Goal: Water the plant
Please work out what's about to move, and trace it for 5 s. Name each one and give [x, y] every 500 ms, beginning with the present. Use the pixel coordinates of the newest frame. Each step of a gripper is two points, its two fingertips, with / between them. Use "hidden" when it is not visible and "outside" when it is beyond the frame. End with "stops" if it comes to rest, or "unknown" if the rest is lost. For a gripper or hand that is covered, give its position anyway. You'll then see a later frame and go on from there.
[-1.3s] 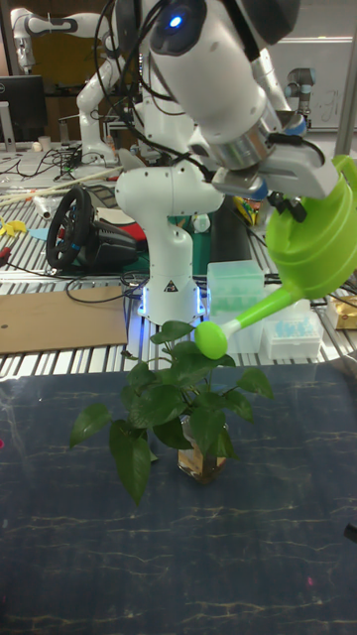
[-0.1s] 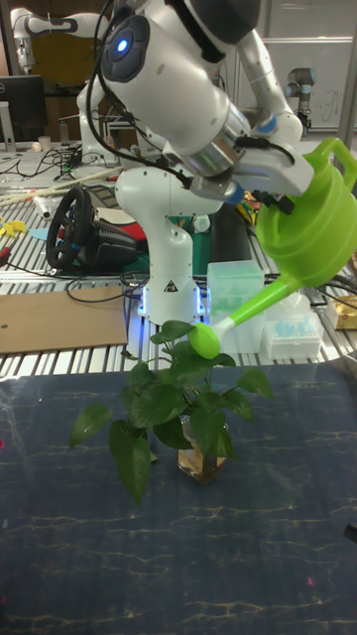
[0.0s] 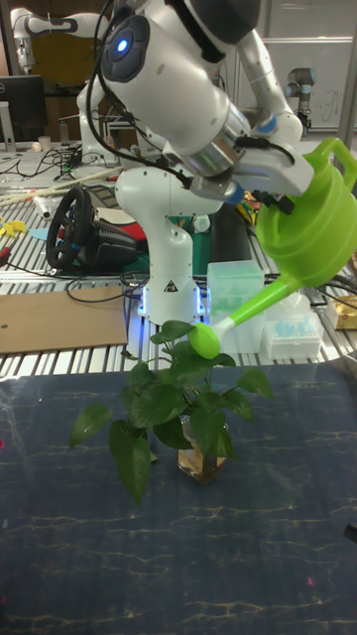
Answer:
green watering can: [298, 237] [298, 238] [298, 239] [297, 240] [293, 248] [289, 255] [286, 261] [295, 275] [305, 290] [312, 302] [315, 310]
robot gripper: [274, 207]/[290, 211] [274, 205]/[291, 210] [275, 204]/[292, 209] [275, 202]/[292, 209] [277, 204]/[294, 211] [279, 207]/[295, 214] [281, 209]/[296, 216] [292, 225]/[308, 231] [303, 242]/[320, 248] [309, 256]/[327, 261] [311, 266]/[329, 270]

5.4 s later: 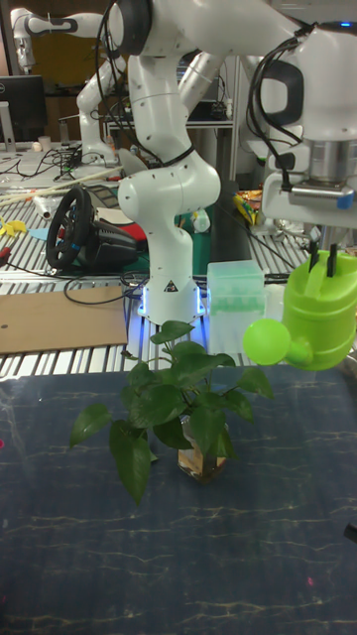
green watering can: [317, 315] [317, 315] [316, 315] [316, 316] [332, 317] [339, 338] [346, 357] [348, 373] [346, 377] [342, 381] [335, 384]
robot gripper: [312, 272]/[330, 276] [312, 272]/[331, 275] [312, 272]/[332, 275] [312, 273]/[332, 275] [330, 275]/[350, 277] [338, 295]/[354, 298] [345, 315]/[355, 317] [346, 331]/[355, 334] [345, 336]/[355, 339] [340, 337]/[355, 340] [334, 336]/[355, 341]

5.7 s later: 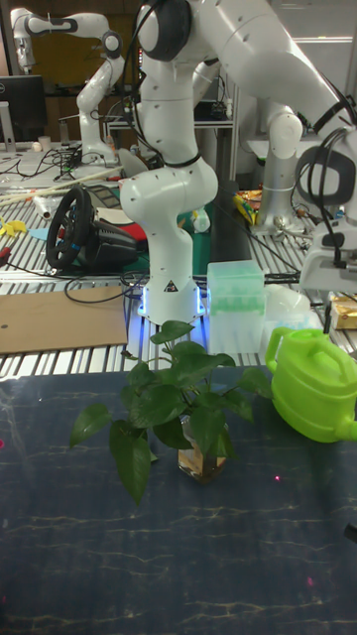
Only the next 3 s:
robot gripper: [325, 335]/[355, 341] [317, 317]/[355, 322] [307, 293]/[355, 297] [293, 280]/[350, 283] [272, 280]/[333, 282] [252, 281]/[314, 281] [233, 282]/[294, 280]

